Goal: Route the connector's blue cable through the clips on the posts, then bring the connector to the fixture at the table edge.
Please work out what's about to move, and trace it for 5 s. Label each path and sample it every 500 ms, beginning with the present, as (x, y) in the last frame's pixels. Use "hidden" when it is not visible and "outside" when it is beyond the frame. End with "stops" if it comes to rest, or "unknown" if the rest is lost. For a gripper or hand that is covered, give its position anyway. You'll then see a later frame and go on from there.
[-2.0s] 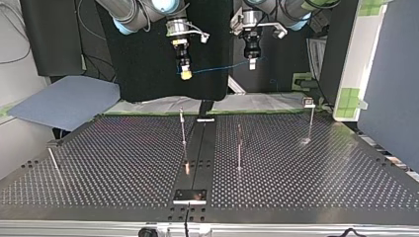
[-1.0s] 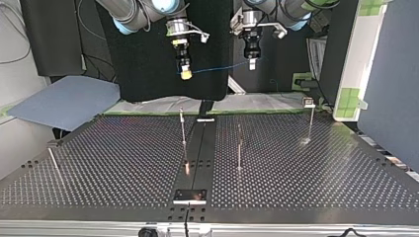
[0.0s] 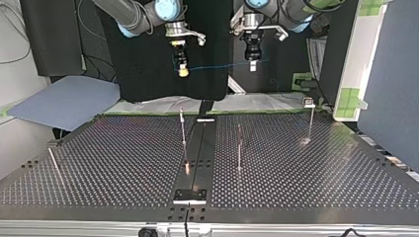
blue cable with connector: (226, 66) (225, 65) (227, 72) (231, 83) (229, 96) (226, 105) (223, 111) (221, 117) (221, 120) (221, 123) (221, 125)
robot's left gripper: (253, 71) (252, 70) (251, 79) (264, 86) (269, 100) (269, 114) (271, 120) (267, 133) (267, 136) (266, 140) (268, 146)
robot's right gripper: (183, 73) (181, 73) (187, 77) (186, 92) (177, 106) (161, 115) (162, 116) (162, 121) (164, 123) stops

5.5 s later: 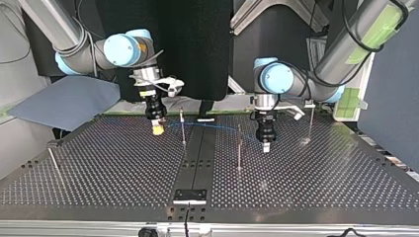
blue cable with connector: (220, 127) (218, 131) stops
robot's left gripper: (266, 151) (268, 155) (266, 158) (266, 160) (267, 160) (267, 157) (263, 150) (266, 145) (256, 126) (245, 115) (243, 118)
robot's right gripper: (160, 128) (155, 131) (153, 141) (158, 146) stops

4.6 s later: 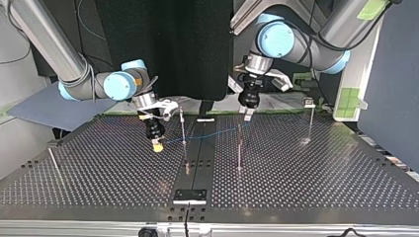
robot's left gripper: (245, 116) (243, 119) (245, 121) (246, 120) (246, 120) (235, 119) (217, 119) (219, 122) (219, 128) (217, 132) (215, 138)

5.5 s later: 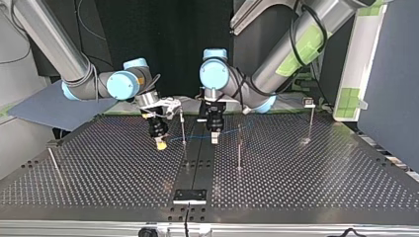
blue cable with connector: (220, 134) (221, 139) (220, 138) (220, 138) (221, 138) (220, 136) (220, 134) (219, 129) (218, 119) (217, 113) (215, 108)
robot's left gripper: (216, 139) (219, 145) (214, 148) (214, 145) (218, 146) (219, 146) (218, 144) (217, 136) (215, 124) (213, 116) (208, 110)
robot's right gripper: (164, 143) (164, 143) (164, 143) (163, 143) (164, 143) (164, 143) (164, 142) (162, 135) (160, 128) (157, 125) (156, 115)

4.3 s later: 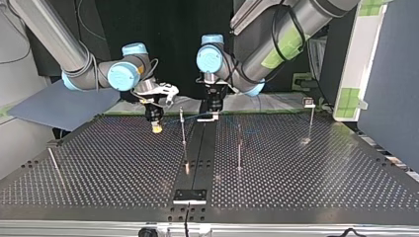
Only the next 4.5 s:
blue cable with connector: (217, 115) (216, 110) (214, 106) (211, 103) (209, 103) (208, 105) (206, 108) (206, 109) stops
robot's left gripper: (216, 118) (208, 112) (207, 108) (203, 103) (202, 105) (203, 107) (202, 110) (199, 112) stops
robot's right gripper: (159, 126) (155, 120) (155, 108) (149, 105) (144, 105) (142, 109) (138, 110) stops

